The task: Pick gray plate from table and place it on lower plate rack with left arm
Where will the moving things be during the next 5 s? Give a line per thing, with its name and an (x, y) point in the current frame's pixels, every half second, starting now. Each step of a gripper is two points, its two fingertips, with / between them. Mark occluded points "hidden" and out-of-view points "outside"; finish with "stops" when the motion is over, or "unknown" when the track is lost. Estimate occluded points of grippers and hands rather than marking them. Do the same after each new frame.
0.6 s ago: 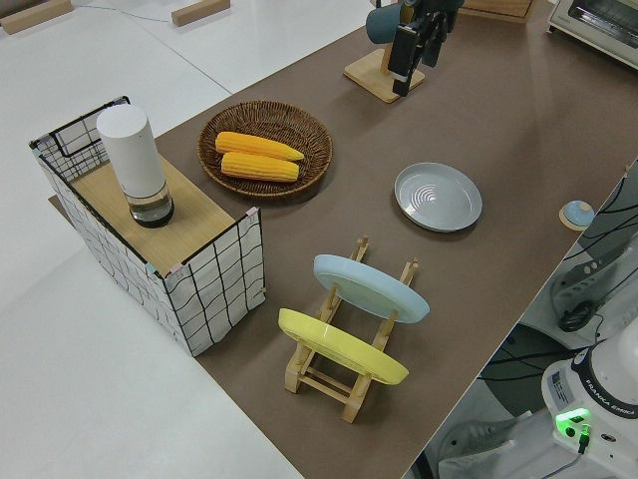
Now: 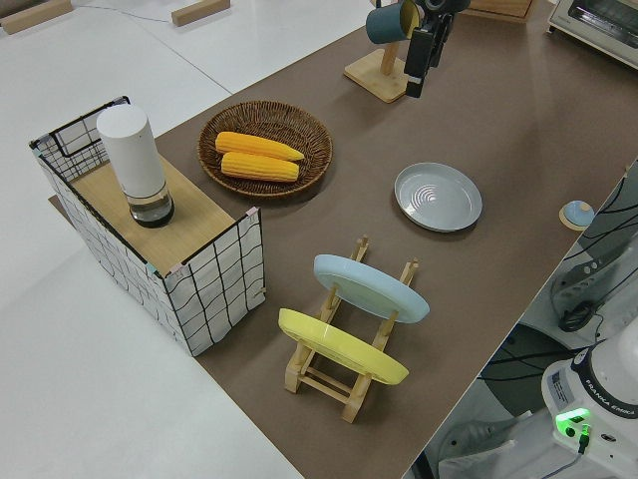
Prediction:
gray plate: (438, 197) (438, 197) (438, 197) (438, 197) (438, 197) (437, 195) (431, 190) (426, 184) (418, 184) (409, 186) (403, 202)
black robot gripper: (413, 95)/(433, 66) (404, 126)/(427, 99) (395, 158)/(421, 132) (399, 181)/(422, 158) (403, 205)/(424, 184) (406, 221)/(423, 205) (406, 211)/(417, 199) (407, 200)/(411, 194) (402, 191)/(405, 186) (397, 182)/(399, 177) (397, 190)/(399, 185)

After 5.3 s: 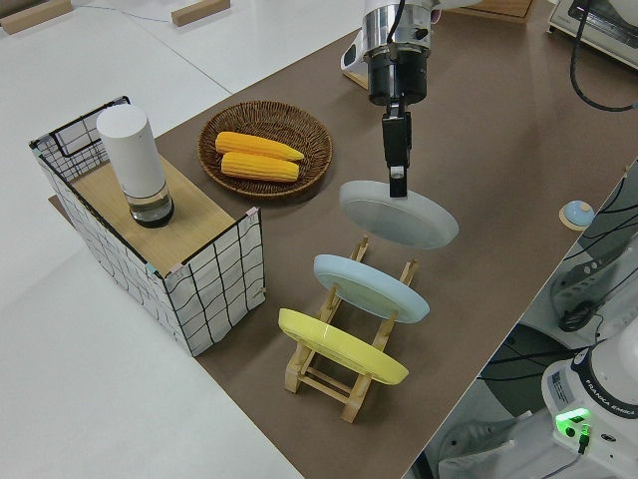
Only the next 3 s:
gray plate: (399, 214) (394, 229) (393, 235) (393, 240) stops
black robot gripper: (398, 196)/(399, 191) (394, 209)/(395, 204) (396, 207)/(396, 198) (401, 201)/(400, 187) (406, 190)/(405, 172) (413, 149)/(426, 130) (420, 108)/(446, 87)

